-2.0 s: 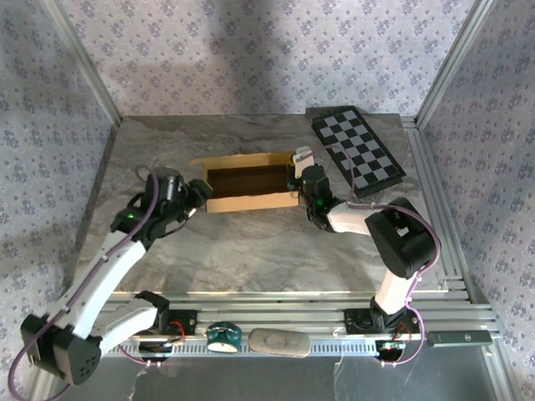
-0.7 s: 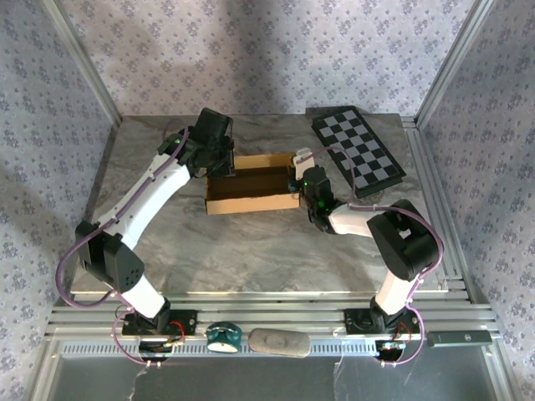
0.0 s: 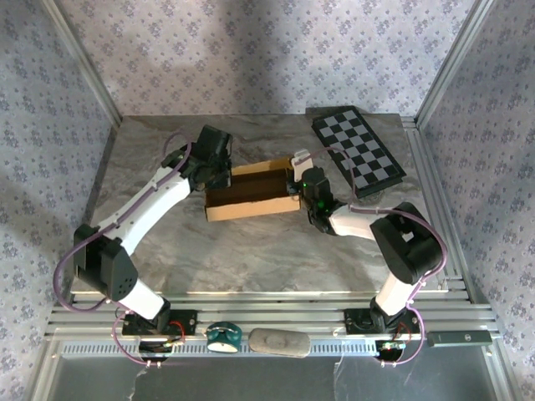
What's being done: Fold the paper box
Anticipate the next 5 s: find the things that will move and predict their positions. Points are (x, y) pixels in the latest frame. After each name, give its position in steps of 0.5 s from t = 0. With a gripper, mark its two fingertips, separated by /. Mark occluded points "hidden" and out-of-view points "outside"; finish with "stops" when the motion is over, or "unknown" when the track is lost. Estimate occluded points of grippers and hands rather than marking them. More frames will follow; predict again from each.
brown cardboard box: (252, 190) (251, 194) (250, 191) (251, 193) (249, 195) (249, 195) (249, 199) stops
robot's left gripper: (228, 170)/(228, 170) (228, 178)/(228, 178) (229, 190)/(229, 190) (230, 222)/(231, 209) (213, 227)/(219, 206) (195, 208)/(203, 200) (203, 215)/(208, 212) (192, 215)/(203, 208) (197, 222)/(212, 216) (201, 227)/(215, 221) (203, 224)/(216, 219)
robot's right gripper: (292, 166)/(292, 166) (289, 172)/(306, 168) (302, 174)/(320, 175) (294, 173)/(309, 179) (291, 189)/(302, 192) (289, 191)/(302, 194) (289, 199)/(296, 200) (292, 198)/(304, 200) (286, 216)/(303, 219) stops

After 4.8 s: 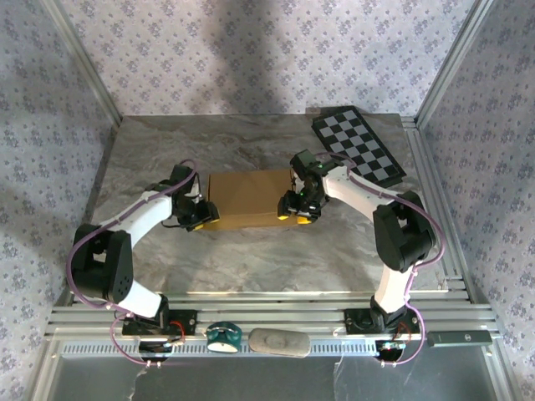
robot's left gripper: (204, 225)/(216, 219) (206, 222)/(218, 217) (211, 220)/(220, 215) (215, 219)/(221, 215) (214, 220)/(221, 215) (205, 214)/(217, 206) (203, 209)/(216, 201) (205, 215)/(218, 207) (207, 213)/(219, 206) stops
robot's right gripper: (282, 218)/(298, 221) (284, 214)/(300, 218) (284, 217)/(299, 220) (289, 219)/(302, 221) (293, 218)/(305, 218) (295, 215)/(304, 214) (291, 212)/(301, 212) (292, 211)/(300, 212) (292, 211)/(299, 211) (295, 206)/(301, 206) (296, 203)/(300, 202)

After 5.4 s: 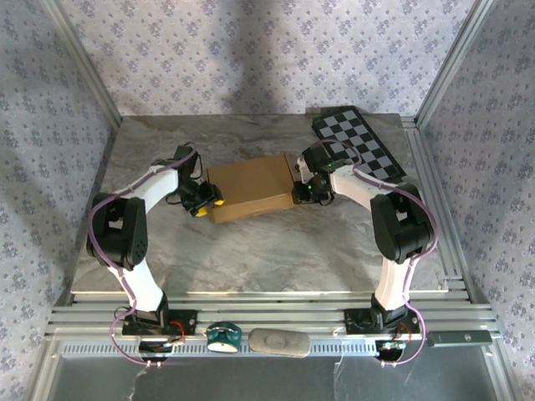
brown cardboard box: (251, 188) (250, 188) (250, 187) (250, 186) (251, 185) (251, 184) (252, 184) (252, 183) (252, 182) (252, 179) (252, 175)
robot's left gripper: (207, 212)/(220, 204) (206, 212)/(219, 203) (207, 216)/(220, 207) (210, 215)/(223, 206) (215, 215)/(225, 206) (216, 214)/(225, 206) (217, 212)/(225, 204) (216, 213)/(224, 205) (216, 212)/(224, 205) (217, 210)/(224, 204) (215, 204)/(223, 197)

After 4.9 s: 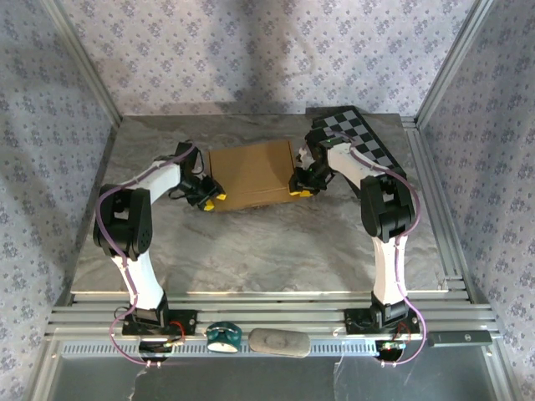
robot's left gripper: (215, 206)/(223, 199) (211, 194)/(220, 186) (212, 194)/(220, 187) (208, 199)/(218, 191) (205, 193)/(216, 185) (202, 176)/(213, 169) (205, 179)/(213, 174) stops
robot's right gripper: (291, 194)/(299, 195) (289, 190)/(296, 191) (289, 190)/(296, 191) (288, 187)/(295, 189) (288, 187)/(294, 188) (288, 186)/(294, 188) (288, 184)/(293, 185) (289, 184)/(293, 185) (289, 183)/(293, 183) stops

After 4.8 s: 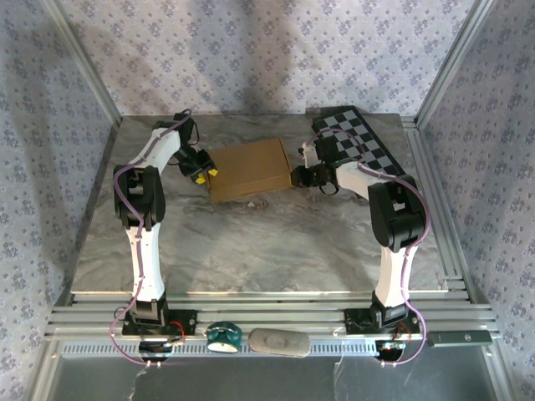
brown cardboard box: (248, 170) (248, 170) (248, 170) (248, 170) (248, 170) (248, 170) (249, 169) (250, 168) (255, 170) (262, 172) (271, 183)
robot's left gripper: (206, 181)/(214, 176) (206, 181)/(214, 176) (205, 183)/(214, 177) (202, 168)/(212, 161) (202, 179)/(210, 174) (203, 179)/(207, 176) (205, 175)/(208, 173) (208, 175)/(209, 174) (209, 177)/(209, 177) (217, 181)/(217, 181) (227, 207)/(227, 207)
robot's right gripper: (291, 180)/(295, 180) (290, 180)/(294, 180) (292, 181)/(298, 181) (292, 156)/(304, 157) (285, 164)/(296, 168) (285, 165)/(296, 168) (285, 165)/(296, 168) (286, 165)/(296, 168) (287, 166)/(297, 169) (311, 145)/(325, 149) (331, 143)/(349, 151)

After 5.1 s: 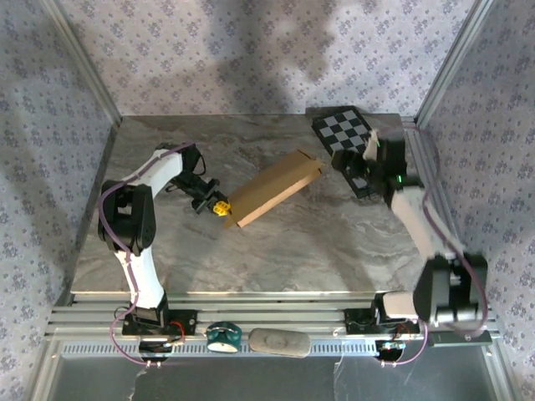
brown cardboard box: (273, 188) (275, 198) (274, 199) (275, 198) (279, 195) (282, 191) (285, 189) stops
robot's left gripper: (229, 212)/(229, 212) (230, 221)/(230, 221) (228, 220)/(228, 220) (229, 219)/(229, 219) (225, 213)/(233, 206) (209, 175)/(219, 165) (235, 147)/(250, 150) (262, 166)/(271, 186) (272, 172)/(279, 191) (271, 175)/(278, 195) (270, 171)/(278, 188)
robot's right gripper: (335, 157)/(355, 163) (346, 126)/(360, 142) (314, 167)/(329, 196) (307, 173)/(319, 196) (313, 176)/(320, 192) (317, 178)/(322, 193) (321, 176)/(323, 191) (322, 177)/(325, 192) (322, 177)/(324, 191) (321, 176)/(323, 190) (324, 165)/(328, 185)

